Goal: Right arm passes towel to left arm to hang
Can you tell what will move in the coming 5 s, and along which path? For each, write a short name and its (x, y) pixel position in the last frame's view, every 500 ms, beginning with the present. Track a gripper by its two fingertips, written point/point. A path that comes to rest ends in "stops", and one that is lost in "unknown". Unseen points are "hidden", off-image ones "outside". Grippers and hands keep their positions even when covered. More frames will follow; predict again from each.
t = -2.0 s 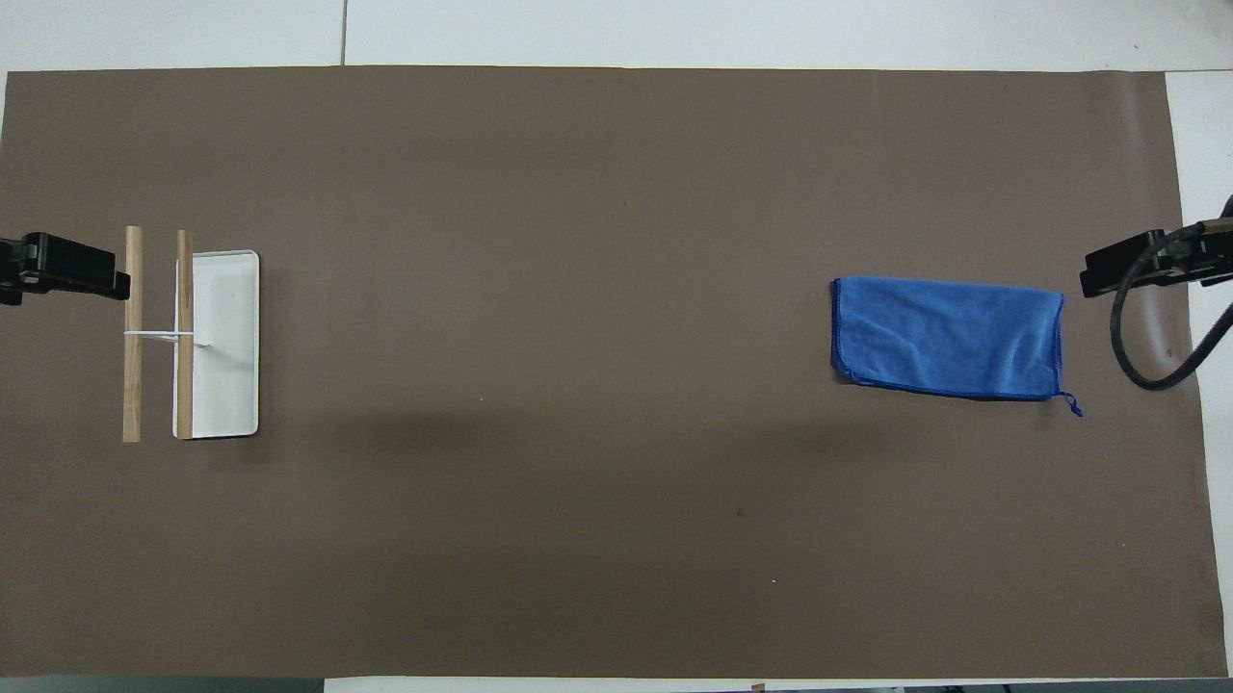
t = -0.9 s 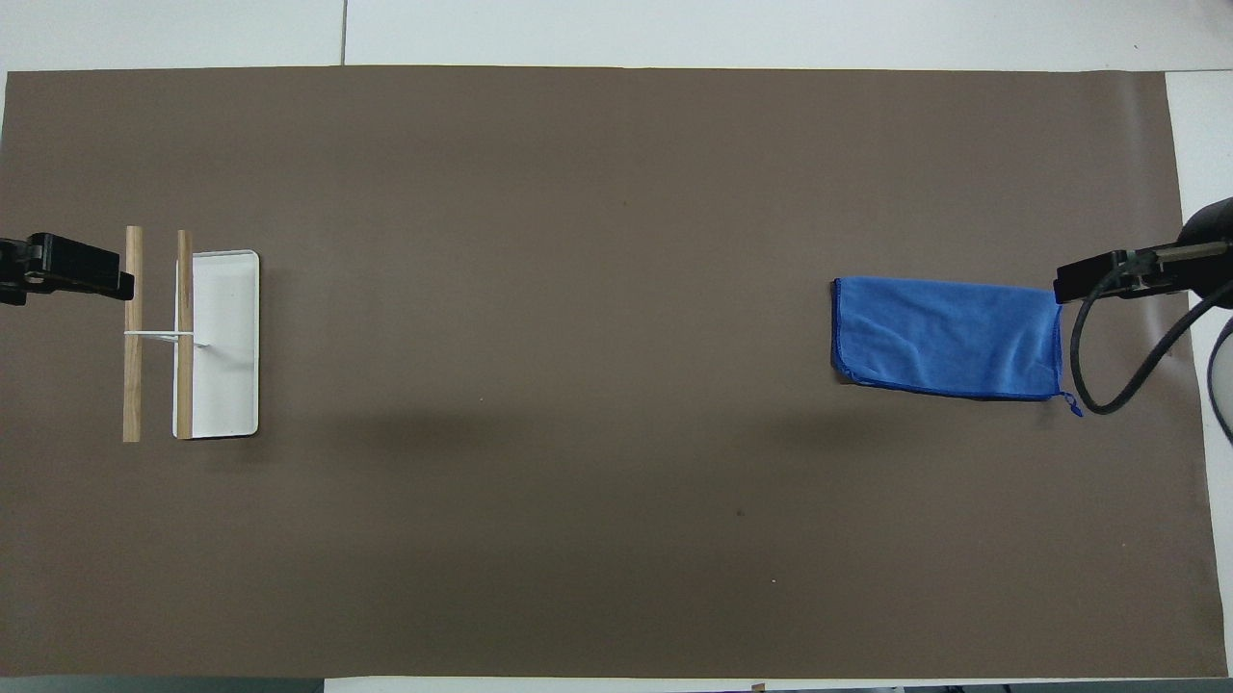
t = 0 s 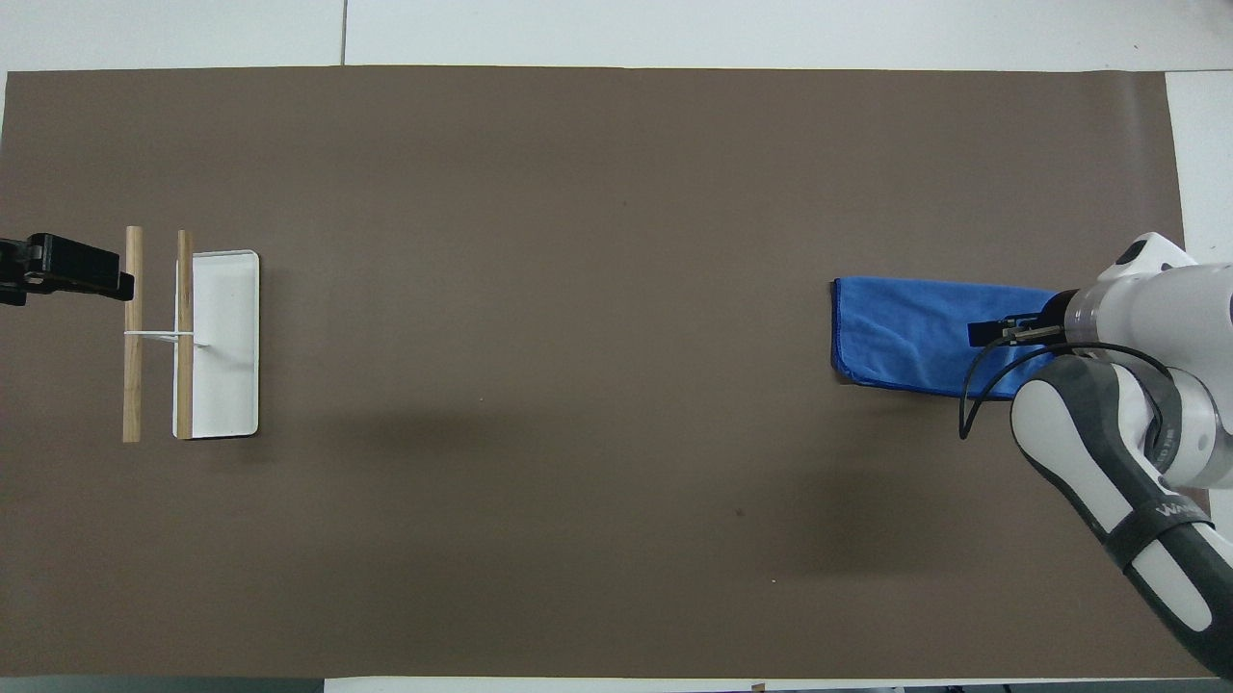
blue towel: (948, 339) (948, 339) (947, 338) (943, 335) (921, 315) (933, 243) (696, 208) (501, 238) (421, 268) (393, 281) (393, 279)
robot's left gripper: (121, 287)/(21, 293) (121, 287)/(21, 293) (121, 286)/(21, 292) (121, 286)/(21, 292) (121, 286)/(21, 292) (122, 286)/(21, 292) (122, 288)/(21, 294) (161, 282)/(70, 310) (251, 245)/(200, 320) (356, 243)/(344, 330) (384, 223)/(384, 306)
robot's right gripper: (1045, 323)/(974, 331) (1031, 338)/(966, 349) (1020, 351)/(956, 361) (994, 348)/(970, 353) (983, 317)/(978, 318) (941, 255)/(935, 255) (695, 216)/(691, 212) (504, 223)/(502, 216) (433, 249)/(432, 242) (398, 267)/(397, 260) (398, 265)/(397, 258)

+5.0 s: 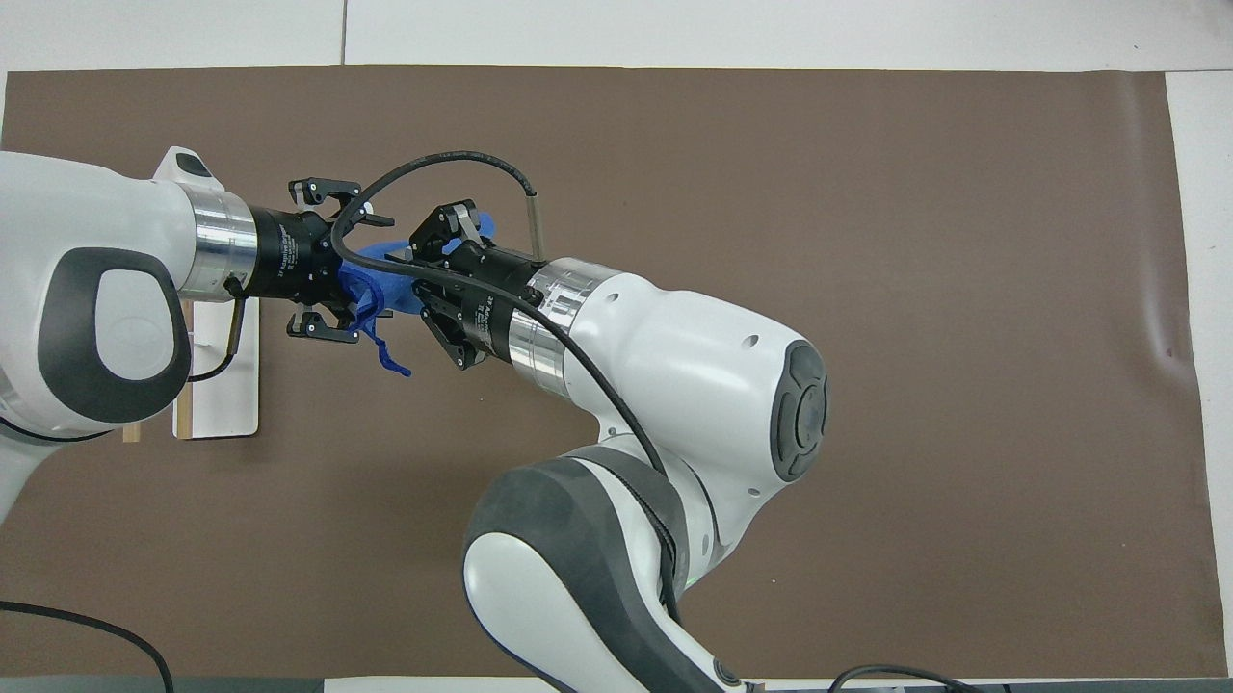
blue towel: (393, 279) (393, 276) (391, 259) (339, 261) (333, 286) (261, 283) (201, 294) (167, 306) (149, 319) (159, 335) (179, 339)
robot's left gripper: (384, 223)/(384, 306) (392, 247)/(392, 273) (379, 246)/(379, 249) (314, 245)/(313, 248) (261, 242)/(259, 245) (185, 241)/(182, 244) (119, 247)/(116, 249) (24, 261)/(21, 264) (12, 319)/(9, 321) (42, 348)/(24, 362) (60, 286)/outside
robot's right gripper: (398, 265)/(397, 258) (401, 263)/(400, 256) (407, 260)/(405, 253) (491, 249)/(466, 191) (709, 215)/(654, 175) (865, 229)/(797, 217) (1044, 259)/(957, 257) (1219, 319)/(1102, 314) (1223, 321)/(1106, 316) (1231, 300)/(1114, 307) (1231, 302)/(1112, 305)

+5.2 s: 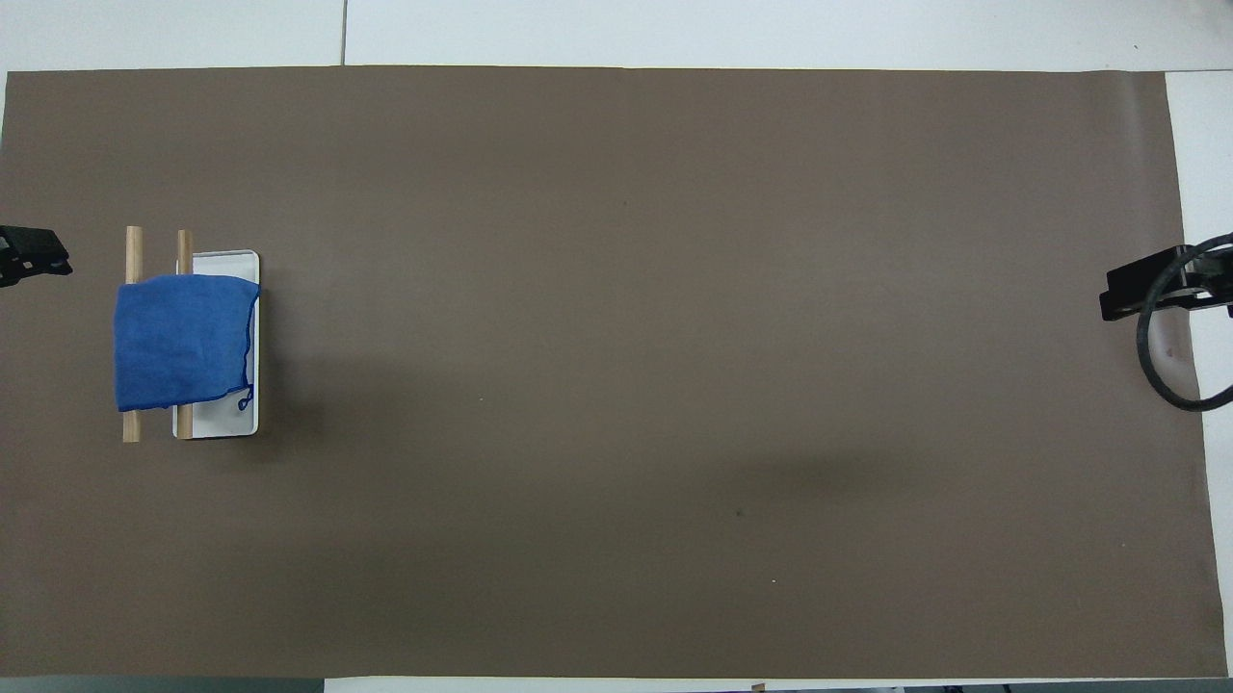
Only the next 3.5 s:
robot's left gripper: (55, 265)/outside (101, 230)/(5, 260) (134, 271)/(31, 291) (129, 286)/(26, 304) (131, 295)/(29, 313) (129, 285)/(27, 303) stops

